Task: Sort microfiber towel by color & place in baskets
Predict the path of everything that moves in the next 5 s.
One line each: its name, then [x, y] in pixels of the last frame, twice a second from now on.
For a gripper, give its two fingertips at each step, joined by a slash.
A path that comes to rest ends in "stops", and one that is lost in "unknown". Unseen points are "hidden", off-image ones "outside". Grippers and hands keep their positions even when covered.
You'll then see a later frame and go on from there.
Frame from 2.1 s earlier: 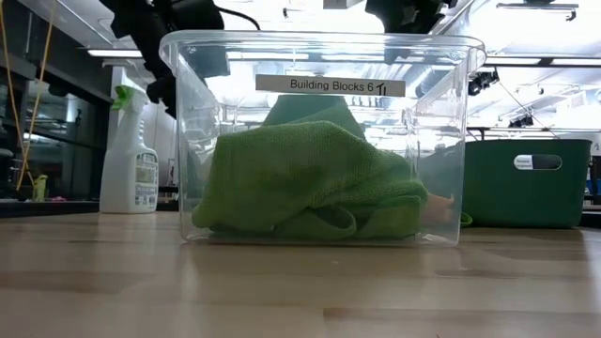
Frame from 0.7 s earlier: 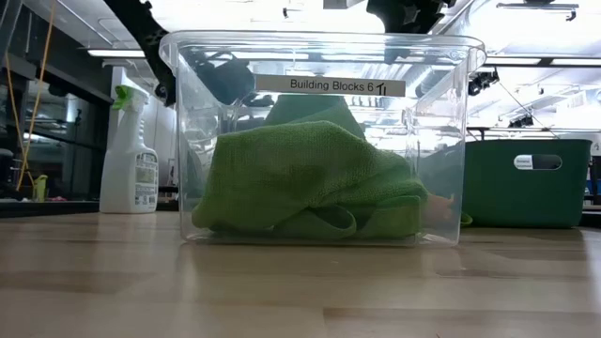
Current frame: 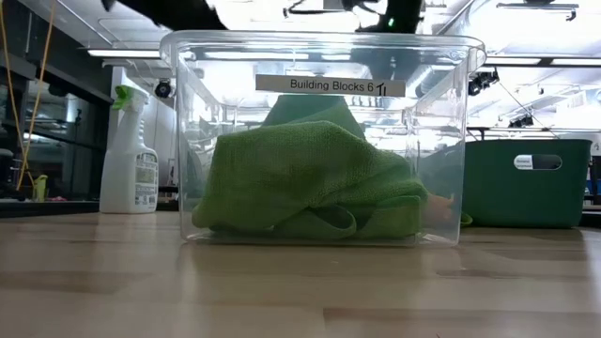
orange microfiber towel: [408, 203] [408, 203] [408, 203] [408, 203] [393, 144] [395, 107] [431, 126] [467, 145] [486, 158] [494, 169] [503, 180]
robot's left gripper: [243, 47]/[243, 47] [217, 48]/[217, 48] [210, 7]/[210, 7] [217, 29]/[217, 29] [216, 24]/[216, 24] [213, 18]/[213, 18] outside stops
robot's right gripper: [378, 97]/[394, 93] [367, 140]/[382, 140] [378, 172]/[391, 174] [381, 187]/[394, 187] [366, 136]/[366, 136] outside [451, 6]/[451, 6] [468, 80]/[468, 80] [493, 168]/[493, 168] [485, 133]/[491, 132] [397, 90]/[410, 101]

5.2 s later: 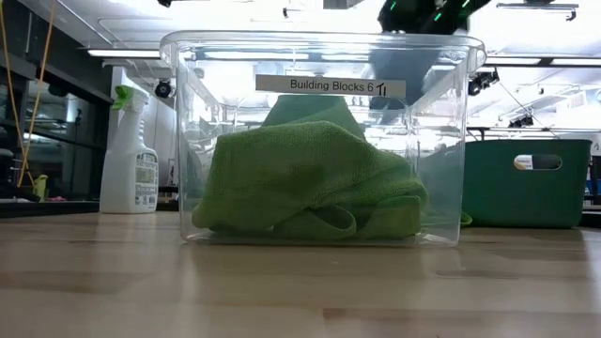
green microfiber towel: [391, 207] [388, 204] [386, 200] [367, 162] [319, 61] [274, 6] [290, 23] [308, 46] [328, 94] [328, 127] [330, 134]
robot's left gripper: outside outside [218, 4]/[218, 4] [218, 6]/[218, 6] [212, 21]/[212, 21] [211, 33]/[211, 33] [216, 50]/[216, 50] [210, 24]/[210, 24] [211, 0]/[211, 0] outside outside
robot's right gripper: [369, 115]/[381, 124] [352, 178]/[365, 179] [361, 194]/[366, 193] [353, 105]/[354, 105] outside outside outside outside outside [292, 100]/[292, 100] [280, 114]/[280, 114]

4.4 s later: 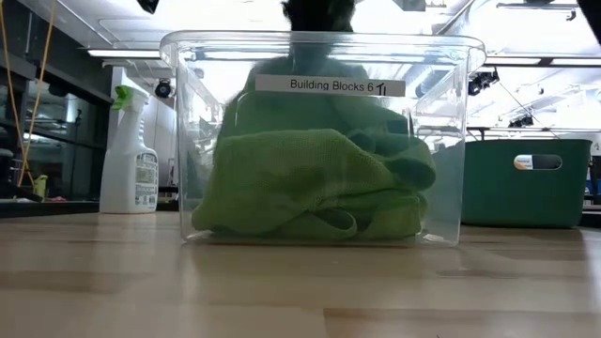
green microfiber towel: [328, 126] [330, 133] [332, 139] [327, 168] [326, 164] [324, 149] [324, 143] stops
robot's left gripper: outside outside outside outside outside outside outside outside outside outside [181, 1]/[181, 1]
robot's right gripper: [294, 81]/[294, 81] [280, 111]/[280, 111] [295, 118]/[295, 118] [262, 198]/[262, 198] [268, 200]/[268, 200] [261, 144]/[288, 158] [286, 7]/[308, 58] [361, 44]/[370, 45] [384, 119]/[403, 115] [369, 164]/[387, 164] [359, 189]/[376, 189]

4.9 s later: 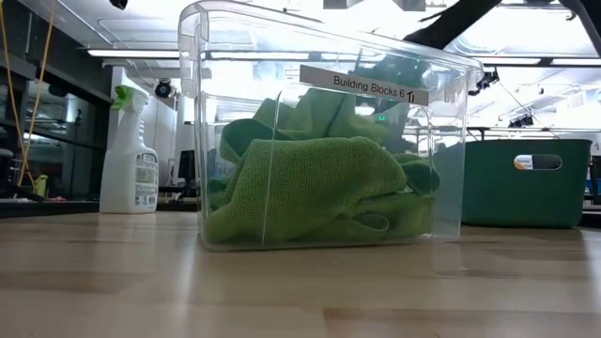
robot's left gripper: outside [190, 24]/[190, 24] outside outside [182, 2]/[182, 2] [182, 1]/[182, 1] [180, 7]/[180, 7] [203, 10]/[203, 10] [193, 71]/[193, 71] [168, 93]/[168, 93] [160, 58]/[160, 58]
robot's right gripper: [363, 182]/[380, 182] [363, 215]/[378, 213] [364, 173]/[365, 173] [299, 68]/[300, 68] [290, 116]/[291, 116] [282, 111]/[290, 115] [286, 103]/[299, 107] [339, 99]/[341, 99] [374, 53]/[374, 53] [437, 1]/[437, 1] [438, 39]/[438, 39]

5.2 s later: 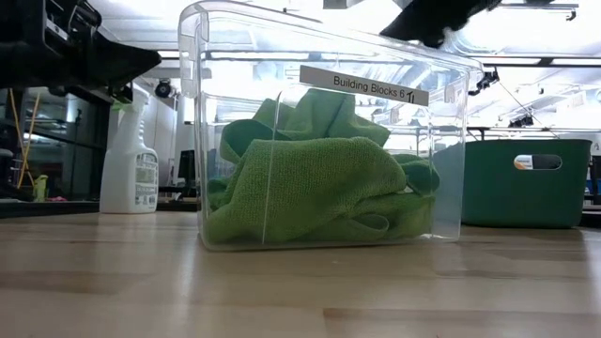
robot's left gripper: [160, 58]/[160, 58] [160, 59]/[160, 59] [160, 60]/[160, 60] [160, 61]/[160, 61] [156, 50]/[156, 50] [144, 25]/[144, 25] [145, 31]/[145, 31] stops
robot's right gripper: [382, 35]/[382, 35] [426, 102]/[426, 102] [450, 99]/[450, 99] [458, 123]/[458, 123] [464, 143]/[464, 143] [467, 97]/[467, 97] [490, 24]/[490, 24] [491, 23]/[491, 23] [489, 30]/[489, 30] stops

